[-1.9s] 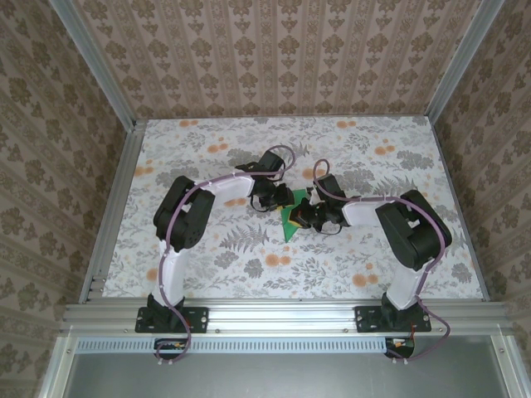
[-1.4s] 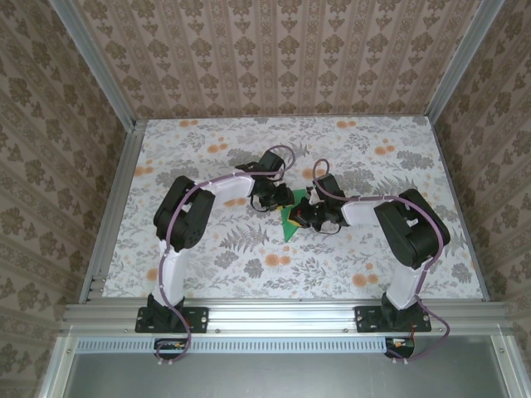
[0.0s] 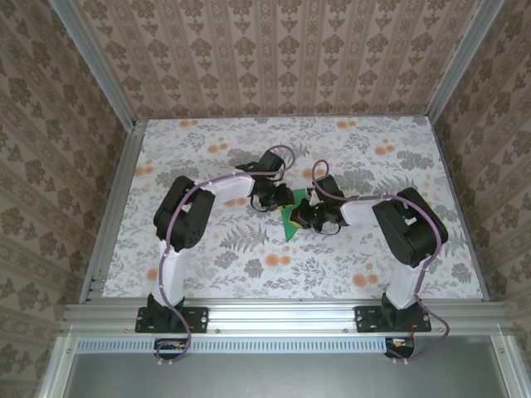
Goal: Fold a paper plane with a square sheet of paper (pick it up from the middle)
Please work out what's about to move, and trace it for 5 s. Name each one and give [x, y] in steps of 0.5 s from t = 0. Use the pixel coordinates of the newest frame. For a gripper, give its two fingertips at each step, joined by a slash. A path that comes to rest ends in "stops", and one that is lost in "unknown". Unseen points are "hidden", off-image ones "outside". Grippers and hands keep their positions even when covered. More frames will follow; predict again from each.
robot's left gripper: [284, 207]/[291, 205] [284, 207]/[291, 205] [283, 206]/[290, 204] [260, 203]/[267, 200] [273, 211]/[277, 209] [284, 216]/[284, 216] stops
robot's right gripper: [290, 220]/[290, 220] [290, 220]/[290, 220] [288, 219]/[291, 221] [286, 216]/[291, 220] [291, 219]/[291, 220] [291, 220]/[291, 220] [291, 220]/[291, 220] [289, 221]/[290, 221] [288, 227]/[289, 227] [288, 237]/[289, 237] [289, 238]/[289, 238]

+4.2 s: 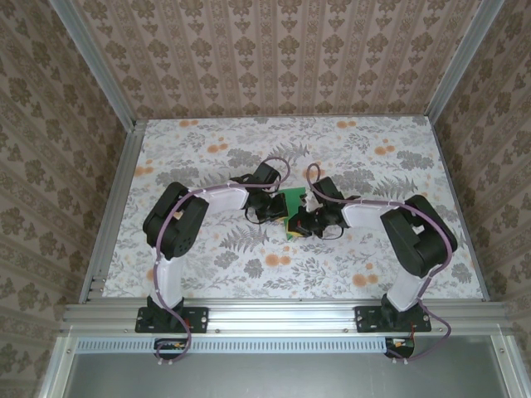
robot's left gripper: [284, 217]/[284, 217] [284, 217]/[284, 217] [284, 217]/[284, 217] [284, 217]/[284, 217] [284, 217]/[284, 217] [284, 217]/[284, 217] [284, 217]/[284, 217] [284, 217]/[284, 217] [284, 217]/[284, 217] [288, 210]/[288, 210] [284, 204]/[285, 204]
robot's right gripper: [287, 231]/[287, 231] [288, 237]/[289, 237] [289, 238]/[289, 238] [289, 229]/[289, 229] [293, 228]/[293, 228] [297, 223]/[297, 223] [304, 213]/[304, 213] [307, 209]/[307, 210] [309, 206]/[309, 206] [305, 208]/[305, 209] [297, 219]/[298, 220]

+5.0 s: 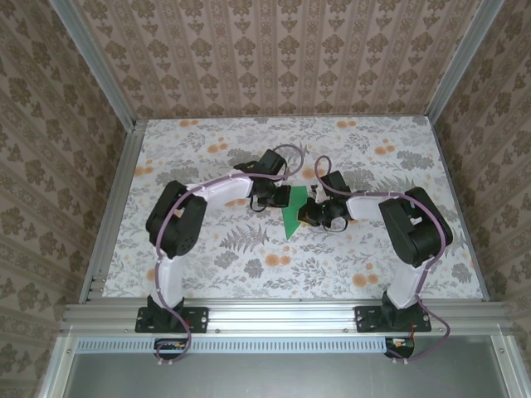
robot's left gripper: [284, 204]/[285, 204] [290, 220]/[291, 220] [291, 228]/[291, 228] [290, 229]/[290, 229] [286, 234]/[286, 234] [280, 239]/[281, 239] [284, 227]/[284, 227] stops

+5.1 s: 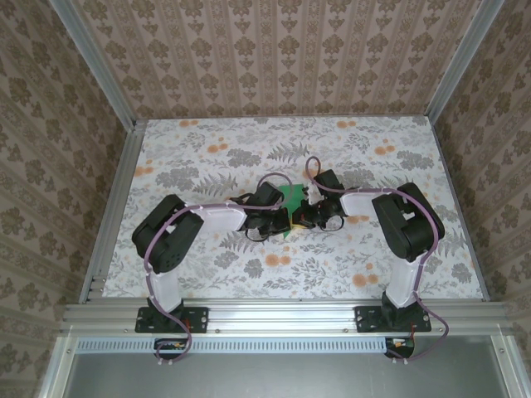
green folded paper: [290, 206] [290, 206] [290, 206] [290, 207] [290, 210] [290, 210] [290, 210] [290, 210] [289, 210] [293, 204] [303, 204]
robot's left gripper: [287, 229]/[287, 229] [286, 229]/[287, 229] [286, 229]/[286, 229] [286, 230]/[286, 230] [276, 226]/[284, 224] [284, 217]/[289, 215] [278, 216]/[282, 215] [277, 216]/[280, 215] [277, 216]/[280, 214] [269, 207]/[277, 204] [246, 196]/[266, 190]
robot's right gripper: [291, 224]/[292, 224] [297, 217]/[298, 217] [303, 209]/[304, 209] [308, 204]/[309, 205] [308, 205]/[317, 210] [303, 208]/[314, 214] [299, 214]/[308, 220] [297, 211]/[304, 216] [296, 209]/[300, 213] [301, 209]/[301, 209] [306, 200]/[306, 200]

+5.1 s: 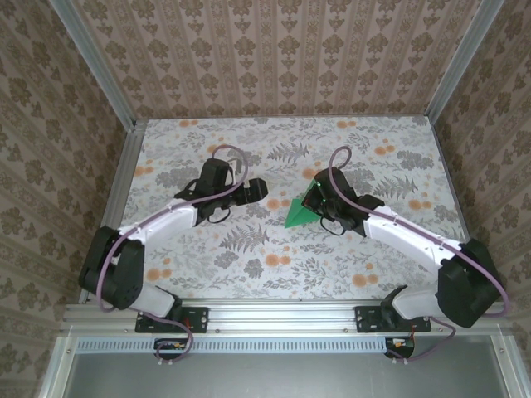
robot's left gripper: [242, 194]/[264, 189] [238, 194]/[264, 197] [261, 202]/[284, 212] [279, 213]/[293, 224] [287, 216]/[297, 227] [292, 216]/[297, 221] [293, 217]/[295, 219] [291, 217]/[292, 218] [291, 219]/[292, 220] [287, 221]/[293, 224] [285, 223]/[291, 226]
robot's right gripper: [308, 198]/[308, 198] [309, 198]/[309, 198] [306, 211]/[306, 211] [307, 213]/[307, 213] [307, 210]/[307, 210] [305, 212]/[305, 212] [308, 198]/[315, 209] [304, 208]/[310, 216] [300, 209]/[307, 216] stops

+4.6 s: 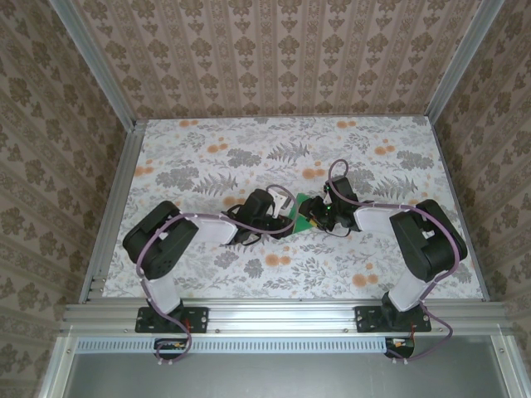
robot's left gripper: [286, 222]/[292, 225] [286, 223]/[292, 225] [286, 225]/[290, 227] [287, 226]/[289, 227] [290, 227]/[291, 228] [293, 225]/[294, 225] [292, 225]/[295, 226] [284, 216]/[292, 217] [284, 218]/[292, 218] [286, 215]/[292, 215] [300, 219]/[307, 219]

